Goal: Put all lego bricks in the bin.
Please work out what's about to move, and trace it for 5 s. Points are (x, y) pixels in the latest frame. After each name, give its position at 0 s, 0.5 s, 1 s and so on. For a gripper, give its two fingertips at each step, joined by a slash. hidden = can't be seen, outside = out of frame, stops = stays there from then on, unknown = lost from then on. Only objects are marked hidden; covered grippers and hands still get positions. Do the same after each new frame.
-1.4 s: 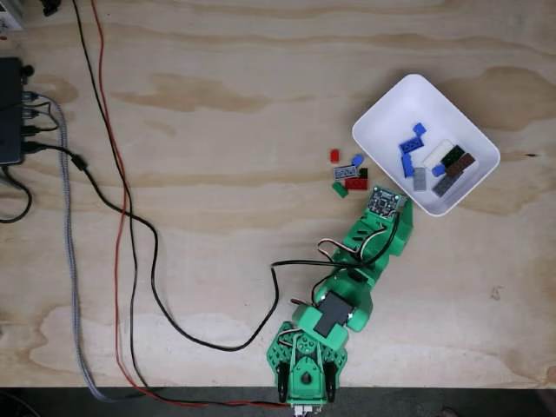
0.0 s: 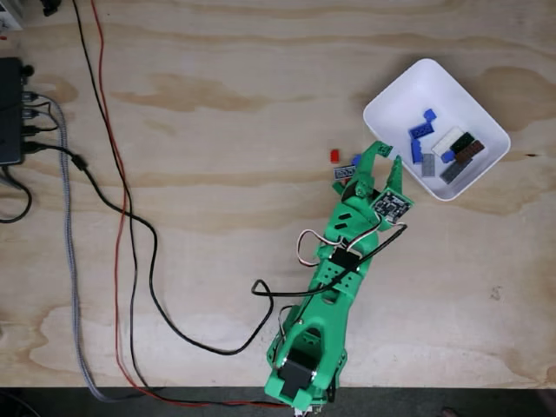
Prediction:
large red brick: hidden hidden hidden (356, 183) hidden hidden hidden (422, 154) (464, 146) (480, 152) (480, 152)
long green brick: (340, 189) hidden hidden hidden hidden hidden hidden (352, 204) hidden hidden hidden
gripper: (398, 151)/(387, 144) (454, 165)/(433, 140) (343, 192)/(322, 173) (366, 191)/(345, 175) (368, 186)/(345, 177) (380, 188)/(369, 185) (386, 191)/(381, 189) (421, 147)/(416, 143) (468, 154)/(444, 130) (337, 180)/(314, 161) (353, 188)/(331, 174)

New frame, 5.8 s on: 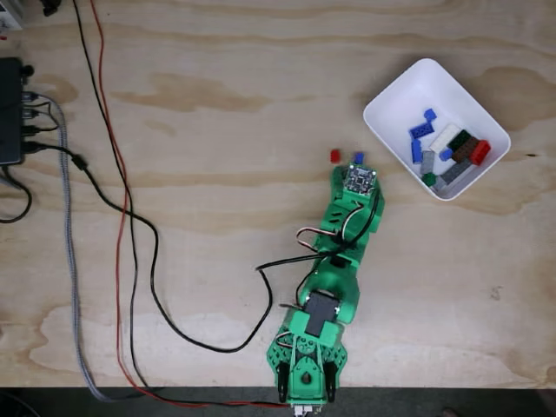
gray brick: (350, 172) (354, 175) (363, 171) (400, 144) (440, 114) stops
long green brick: hidden hidden hidden hidden (352, 204) hidden (352, 204) (352, 204) (356, 205) (367, 201) (395, 186)
gripper: (373, 172)/(351, 165) (370, 176)/(354, 170) (370, 179)/(365, 177) (423, 141)/(417, 137) (444, 159)/(425, 140) (359, 212)/(338, 197) (378, 195)/(355, 184) (369, 199)/(349, 191) (366, 208)/(354, 202) (366, 200)/(363, 199) (431, 153)/(427, 150)

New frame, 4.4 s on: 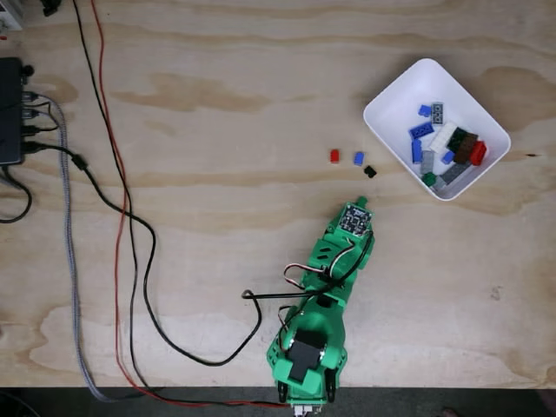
long green brick: (360, 205) (388, 190) (416, 175) (439, 162) stops
small red brick: (334, 155) (334, 155) (334, 155) (334, 155) (334, 155) (334, 155) (342, 135) (397, 133) (426, 145) stops
gripper: (364, 205)/(361, 203) (411, 158)/(408, 156) (442, 164)/(425, 148) (338, 180)/(316, 173) (346, 164)/(324, 162) (350, 153)/(337, 151) (344, 130)/(341, 128) (452, 142)/(437, 128) (378, 158)/(358, 142) (359, 172)/(340, 162) (371, 156)/(356, 151)

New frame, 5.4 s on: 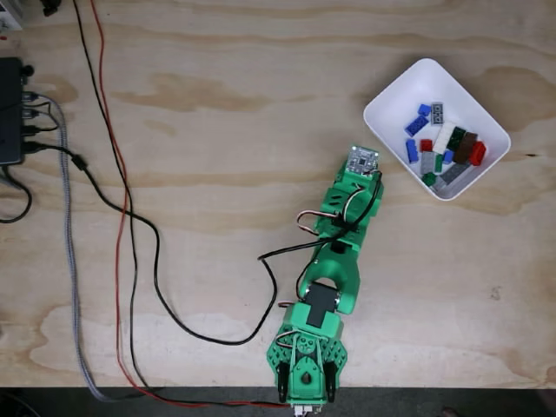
small blue brick: hidden hidden hidden hidden (354, 148) (411, 142) hidden (441, 172) stops
gripper: (370, 159)/(362, 156) (370, 159)/(370, 159) (369, 163)/(355, 157) (374, 158)/(368, 155) (362, 144)/(357, 141) (432, 143)/(423, 137) (384, 162)/(366, 143) (376, 197)/(358, 184) (382, 182)/(364, 173) (392, 188)/(376, 179) (397, 179)/(384, 172)

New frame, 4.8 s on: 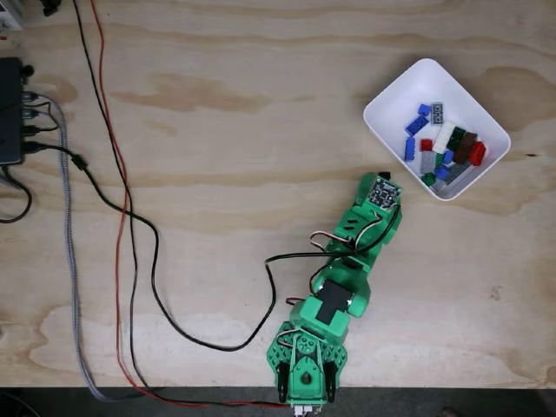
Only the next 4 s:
small black brick: (384, 176) (389, 179) (392, 179) (365, 169) hidden hidden hidden (460, 173) (460, 173)
gripper: (395, 182)/(381, 174) (397, 179)/(389, 175) (395, 180)/(390, 177) (367, 168)/(362, 165) (399, 165)/(394, 161) (462, 159)/(457, 153) (431, 161)/(421, 146) (349, 222)/(349, 222) (319, 255)/(317, 255)

